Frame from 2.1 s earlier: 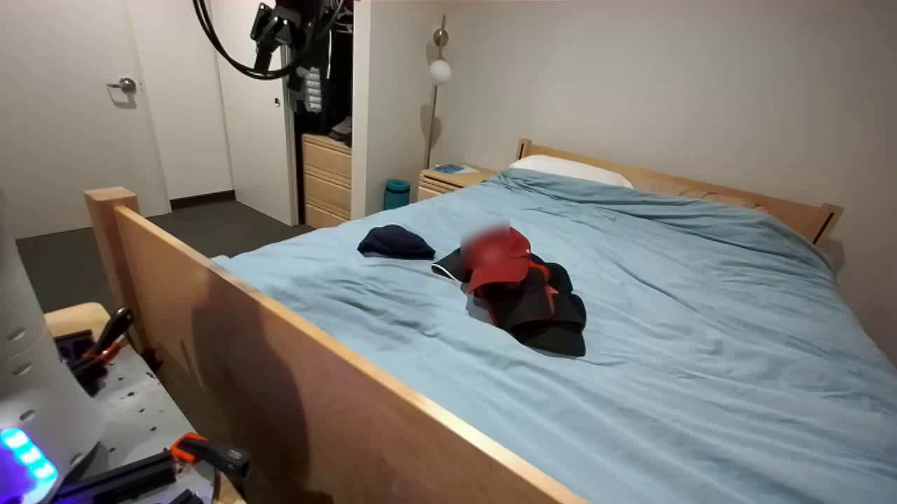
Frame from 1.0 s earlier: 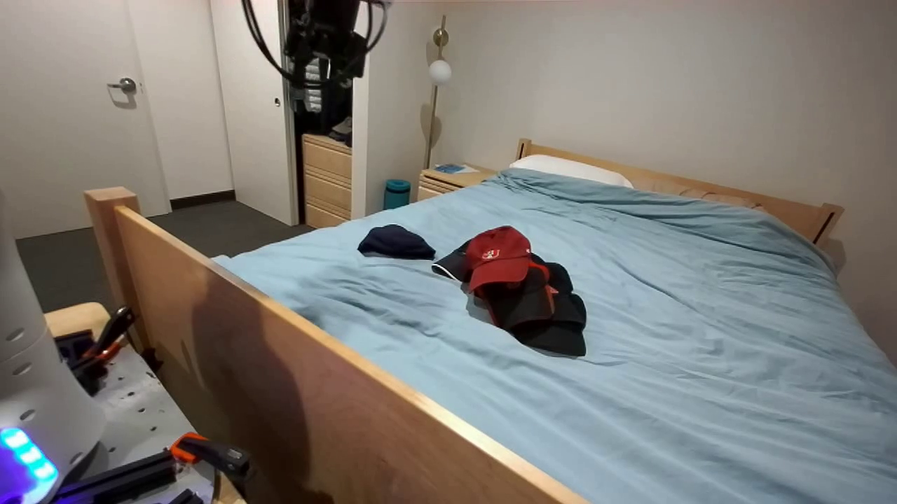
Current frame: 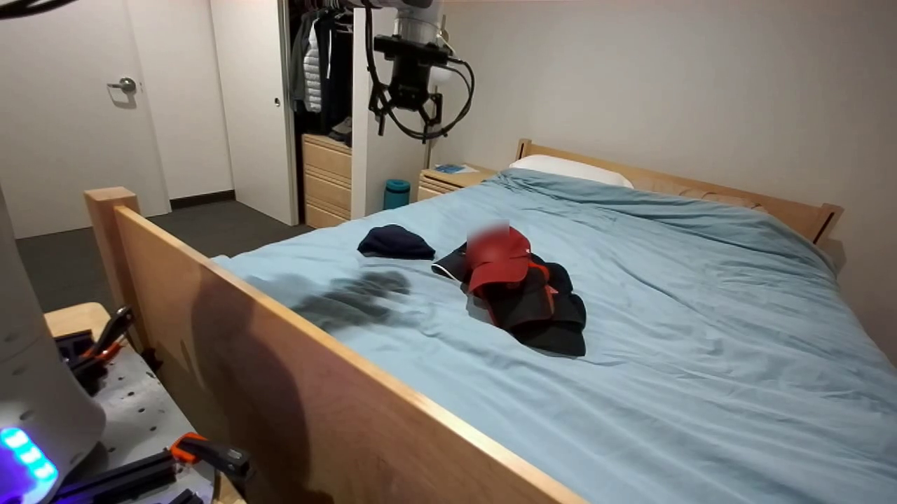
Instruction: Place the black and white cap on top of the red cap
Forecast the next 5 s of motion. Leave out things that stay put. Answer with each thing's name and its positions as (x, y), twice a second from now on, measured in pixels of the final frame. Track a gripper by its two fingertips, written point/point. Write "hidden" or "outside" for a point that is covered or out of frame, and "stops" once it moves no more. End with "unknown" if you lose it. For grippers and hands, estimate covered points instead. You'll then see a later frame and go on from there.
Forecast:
gripper: (423, 144)/(384, 137) (443, 196)/(408, 194) (448, 231)/(415, 230) (440, 239)/(409, 240) (443, 248)/(413, 250) (447, 255)/(417, 257) (450, 255)/(420, 258) (453, 261)/(423, 266) (470, 257)/(444, 268) (469, 255)/(441, 266) (465, 249)/(437, 260)

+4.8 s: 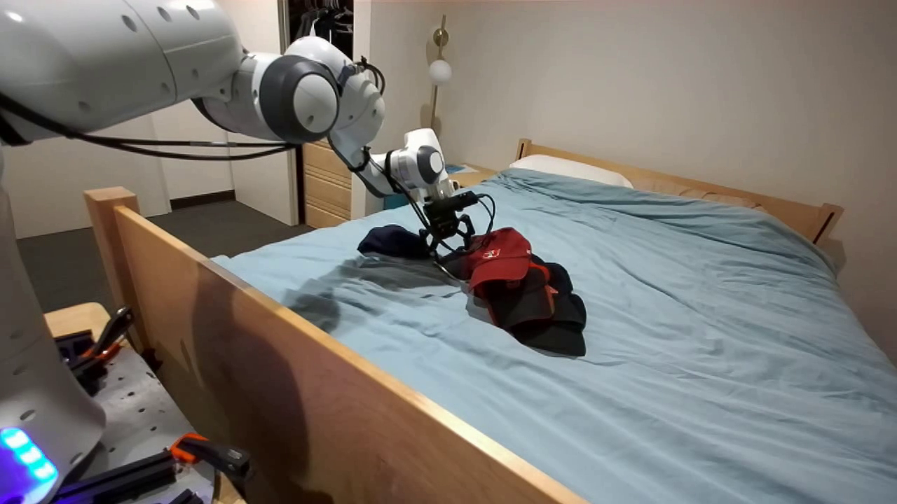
black and white cap: (469, 262) (468, 262) (468, 262) (468, 262) (468, 262) (470, 263) (473, 261) (478, 258) (482, 256) (483, 247) (482, 249)
gripper: (468, 252)/(440, 262) (458, 249)/(431, 259) (455, 253)/(427, 263) (455, 253)/(426, 262) (455, 258)/(425, 266) (469, 263)/(440, 275) (473, 251)/(448, 266) (468, 255)/(454, 263) (467, 249)/(464, 252) (478, 219)/(476, 220) (499, 180)/(497, 181)

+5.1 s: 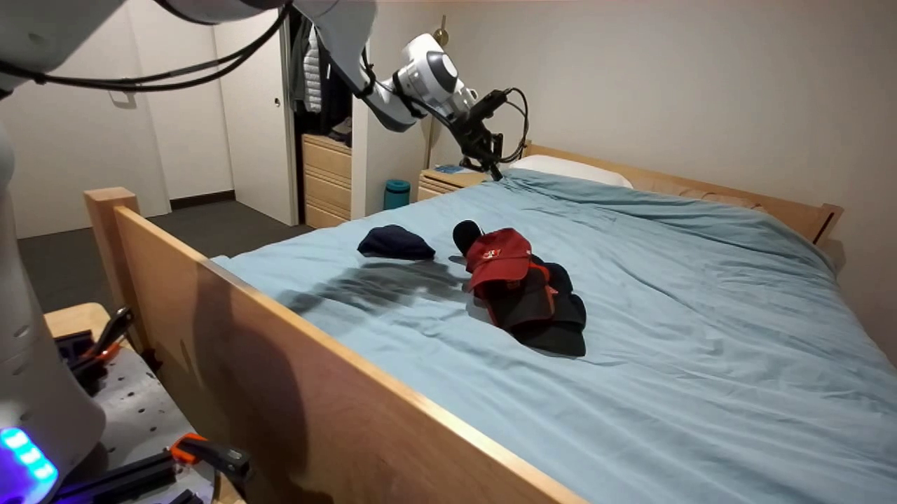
black and white cap: (482, 249) (482, 249) (482, 249) (482, 249) (482, 249) (482, 249) (488, 248) (510, 241) (527, 232) (540, 231) (544, 201)
gripper: (500, 178)/(499, 179) (481, 200)/(468, 208) (473, 216)/(452, 233) (478, 212)/(462, 231) (477, 214)/(462, 233) (475, 225)/(467, 235) (476, 228)/(475, 229) (507, 214)/(506, 215) (523, 200)/(522, 202) (537, 199)/(536, 201) (541, 162)/(540, 164)

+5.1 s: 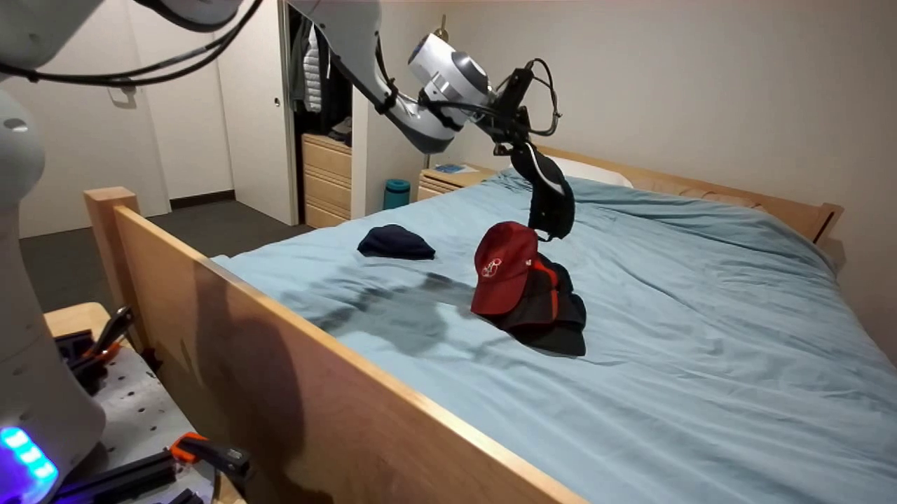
black and white cap: (545, 192) (503, 215) (477, 249) (493, 240) (516, 224) (524, 180) (519, 201) (520, 232) (524, 253) stops
red cap: (503, 266) (502, 273) (499, 285) (500, 283) (502, 279) (505, 272) (505, 272) (505, 277) (506, 288) stops
gripper: (532, 150)/(531, 152) (491, 183)/(490, 184) (470, 226)/(468, 227) (503, 239)/(501, 240) (513, 187)/(511, 189) (513, 119)/(512, 121) (510, 170)/(509, 171) (507, 208)/(507, 209) (521, 233)/(520, 236) (522, 249)/(510, 255) (512, 236)/(491, 240)

